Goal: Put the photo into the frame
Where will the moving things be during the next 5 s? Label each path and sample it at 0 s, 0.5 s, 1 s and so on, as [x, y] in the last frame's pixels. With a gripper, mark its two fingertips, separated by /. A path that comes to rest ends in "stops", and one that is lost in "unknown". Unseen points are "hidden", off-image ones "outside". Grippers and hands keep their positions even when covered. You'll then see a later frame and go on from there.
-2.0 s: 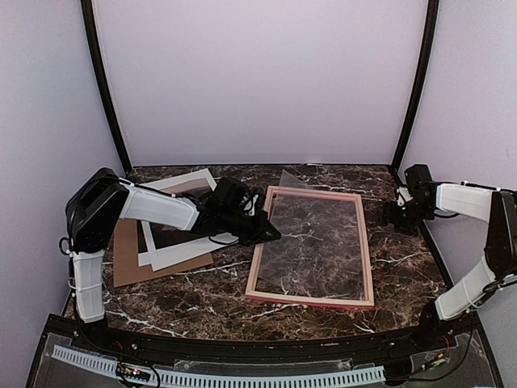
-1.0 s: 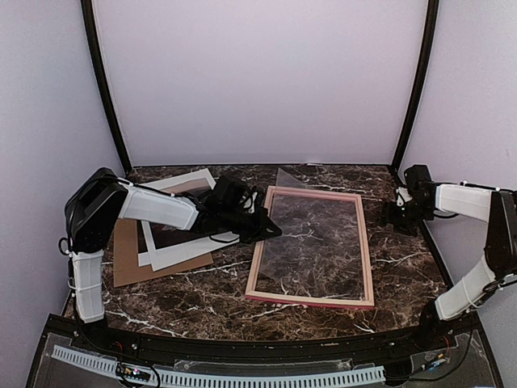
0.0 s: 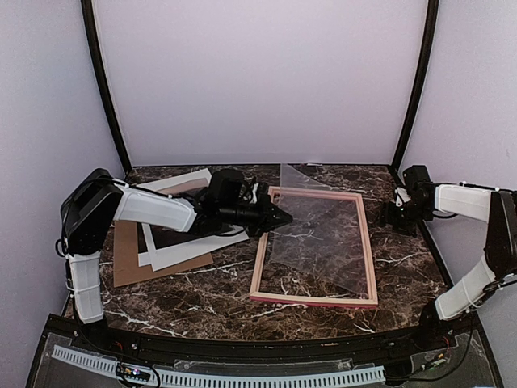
clear plastic sheet: [317, 230] [321, 227] [322, 226] [327, 222] [334, 222] [330, 230] [327, 239] [326, 242] stops
robot's left gripper: [291, 220]/[291, 219] [294, 213]/[295, 213] [295, 214]/[296, 214] [303, 208]/[303, 208] [310, 203]/[310, 203] [303, 220]/[303, 219] [296, 237]/[302, 231] [294, 240]/[301, 234] [289, 242]/[297, 238] [286, 240]/[298, 235] [287, 235]/[291, 233]

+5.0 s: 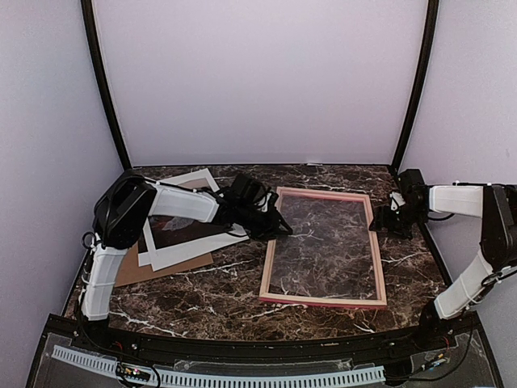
clear plastic sheet: [325, 246] [326, 241] [326, 239] [326, 235] [324, 235] [319, 231] [317, 224] [318, 212] [334, 204] [333, 225] [321, 241]
pink wooden picture frame: [325, 246] [325, 245] [326, 245] [325, 245] [322, 246] [316, 248] [311, 250] stops
robot's left gripper: [287, 235]/[291, 233] [292, 231]/[293, 231] [296, 224]/[296, 224] [296, 219]/[297, 219] [296, 220]/[296, 220] [288, 210]/[288, 209] [287, 206]/[287, 206] [296, 189]/[296, 188] [314, 173]/[315, 172] [304, 205]/[304, 204] [288, 232]/[289, 232]
robot's right gripper: [370, 228]/[388, 234] [372, 225]/[390, 231] [382, 215]/[399, 222] [374, 225]/[386, 231] [370, 232]/[376, 234] [357, 232]/[362, 234] [351, 231]/[360, 235] [361, 217]/[373, 227] [376, 210]/[387, 222] [387, 207]/[399, 219] [383, 211]/[396, 223]

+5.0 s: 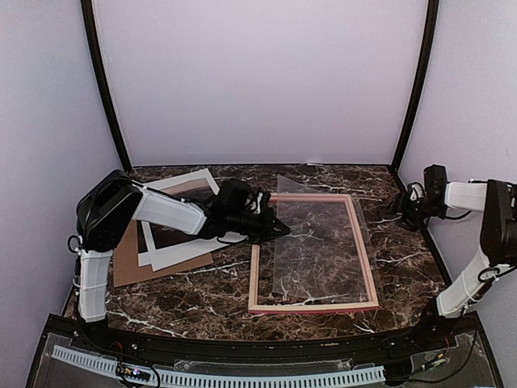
clear plastic sheet: [321, 241] [316, 244] [313, 244] stops
robot's left gripper: [288, 232]/[289, 232] [283, 237]/[284, 236] [281, 237]/[282, 237] [280, 238]/[280, 238] [279, 236]/[280, 236] [278, 237]/[279, 237] stops
robot's right gripper: [383, 211]/[396, 223] [361, 225]/[377, 236] [352, 227]/[368, 236] [347, 227]/[362, 236] [346, 226]/[361, 236] [354, 221]/[369, 232] stops

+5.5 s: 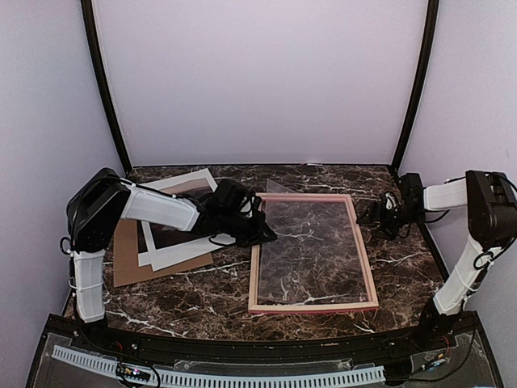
robot's left gripper: [274, 237]/[275, 237] [273, 238]/[273, 238] [275, 238]/[275, 238] [275, 239]/[276, 238] [275, 240]/[278, 239] [273, 242]/[281, 238] [268, 245]/[281, 239] [261, 246]/[278, 242] [255, 242]/[273, 239] [254, 229]/[272, 229] [253, 242]/[268, 243]
robot's right gripper: [358, 221]/[372, 233] [358, 222]/[372, 234] [357, 222]/[371, 234] [349, 227]/[363, 236] [348, 233]/[361, 236] stops

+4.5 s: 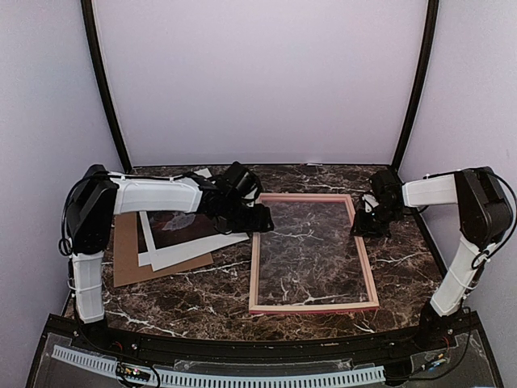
clear plastic sheet: [309, 251] [309, 251] [310, 251] [310, 251] [310, 251] [310, 251] [310, 251] [315, 249] [322, 247] stops
pink wooden picture frame: [309, 251] [309, 251] [310, 251] [310, 251] [310, 251] [310, 251] [310, 251] [315, 249] [322, 247] stops
robot's left gripper: [254, 229]/[273, 228] [253, 242]/[269, 243] [251, 250]/[265, 253] [248, 248]/[268, 252] [241, 204]/[260, 205] [249, 202]/[266, 206] [250, 205]/[262, 208] [242, 195]/[261, 199] [172, 188]/[194, 185] [134, 218]/[155, 209] [138, 233]/[155, 227]
robot's right gripper: [351, 233]/[362, 235] [351, 233]/[362, 235] [351, 233]/[362, 235] [351, 233]/[363, 234] [350, 232]/[363, 234] [350, 232]/[363, 234] [350, 232]/[363, 234] [352, 232]/[365, 234] [366, 228]/[375, 229] [316, 193]/[336, 192] [245, 213]/[265, 211]

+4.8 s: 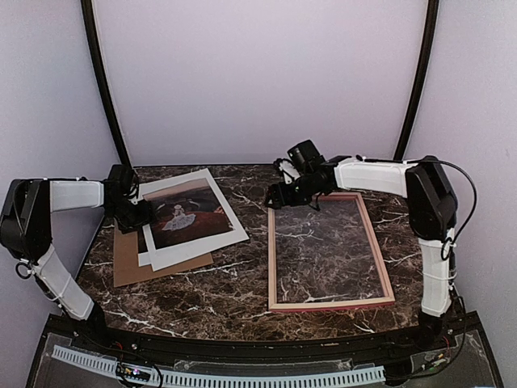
white mat border: [186, 215] [186, 215] [187, 213] [190, 211] [195, 209] [197, 211] [199, 212] [199, 213] [206, 215] [246, 220] [301, 228]
robot's left gripper: [138, 228]/[156, 221] [139, 238]/[155, 232] [145, 237]/[159, 229] [152, 236]/[165, 226] [161, 233]/[172, 230] [160, 234]/[165, 233] [158, 236]/[162, 235] [159, 238]/[163, 237] [159, 238]/[164, 237] [159, 221]/[176, 216] [164, 210]/[183, 206]
robot's right gripper: [266, 204]/[286, 202] [234, 226]/[252, 223] [228, 230]/[242, 229] [231, 233]/[245, 232] [230, 234]/[243, 233] [232, 233]/[248, 232] [240, 221]/[257, 222] [237, 214]/[248, 218] [240, 211]/[241, 211] [276, 209]/[277, 209] [357, 228]/[358, 228]

